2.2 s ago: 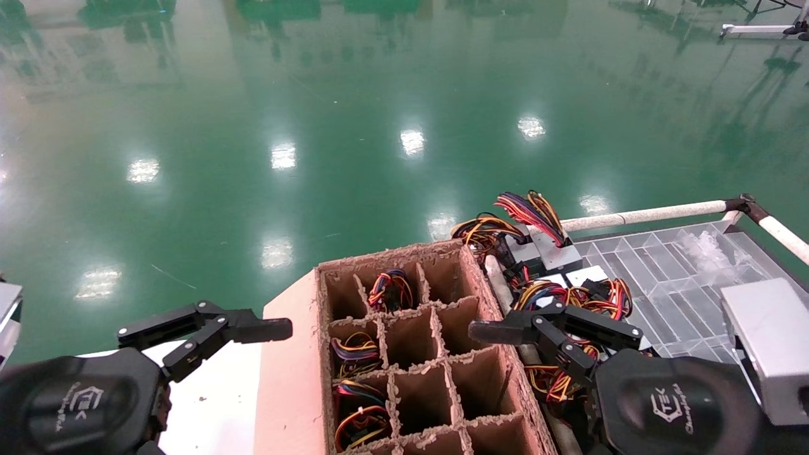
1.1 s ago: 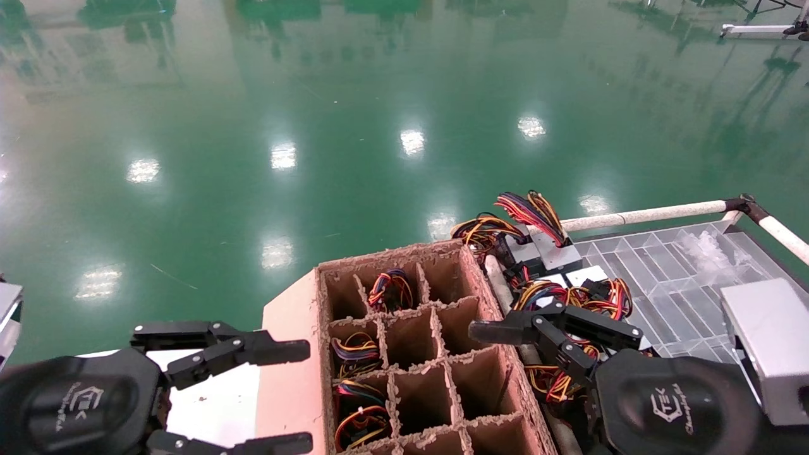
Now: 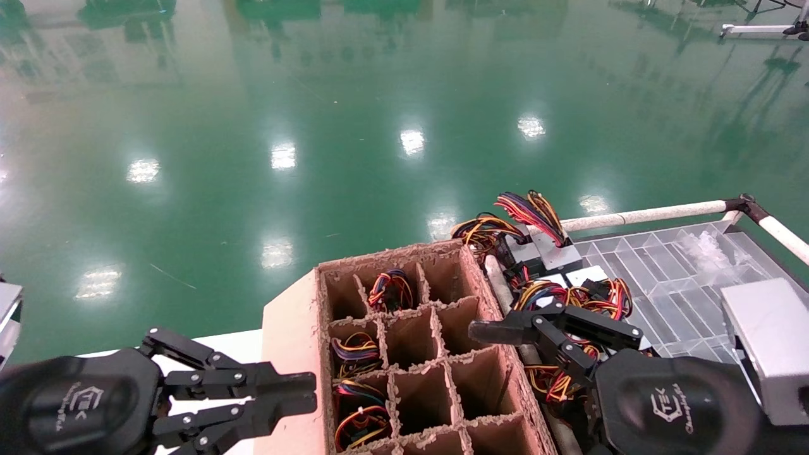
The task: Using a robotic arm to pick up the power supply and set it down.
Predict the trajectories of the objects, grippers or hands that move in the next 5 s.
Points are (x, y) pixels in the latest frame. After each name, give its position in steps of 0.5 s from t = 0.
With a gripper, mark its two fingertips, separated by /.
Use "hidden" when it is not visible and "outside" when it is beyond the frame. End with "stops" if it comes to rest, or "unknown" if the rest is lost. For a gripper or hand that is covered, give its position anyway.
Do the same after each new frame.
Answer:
grey power supply with coloured cables: (363, 426) (363, 426) (363, 426) (363, 426) (363, 426) (363, 427) (363, 427) (363, 411) (369, 357) (453, 268) (555, 171)
robot's left gripper: (313, 401)/(313, 378) (314, 393)/(314, 385) (313, 405)/(312, 374) (305, 437)/(305, 350) outside/(292, 332) outside/(289, 329) stops
robot's right gripper: outside/(477, 361) outside/(468, 376) outside/(422, 387) (378, 444)/(380, 370) (365, 427)/(365, 369) (361, 412)/(362, 381) (361, 400)/(362, 391) (364, 372)/(365, 368) (378, 281)/(379, 277) (466, 104)/(468, 100) (583, 37)/(585, 33)

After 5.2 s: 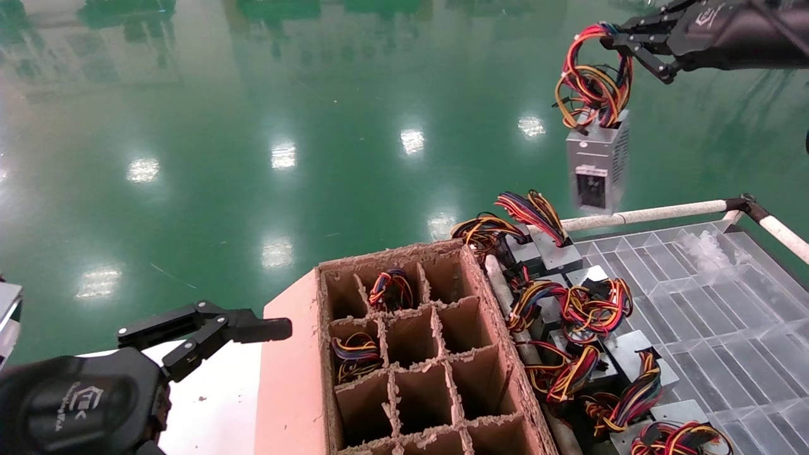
grey power supply with coloured cables: (597, 131) (607, 157) (604, 172) (603, 209) (590, 214) (608, 225) (620, 225) (628, 232) (612, 228) (604, 231) (598, 233)
robot's right gripper: (607, 41)/(610, 37) (621, 75)/(623, 71) (620, 109)/(621, 106) (610, 139)/(611, 136) (602, 163)/(603, 161) (637, 179)/(638, 176) (669, 176)/(670, 173) (656, 181)/(657, 178) (624, 181)/(625, 178) (614, 188)/(616, 184) (614, 196)/(621, 182)

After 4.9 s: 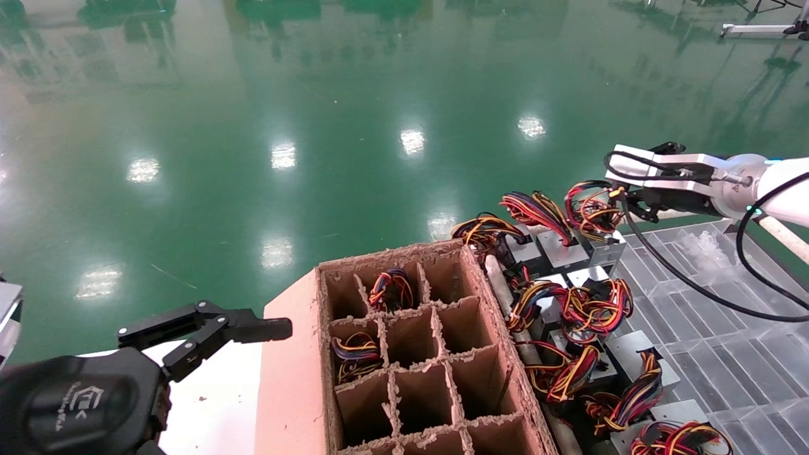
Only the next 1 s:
robot's right gripper: (614, 193)/(619, 182) (607, 200)/(629, 175) (574, 201)/(605, 168)

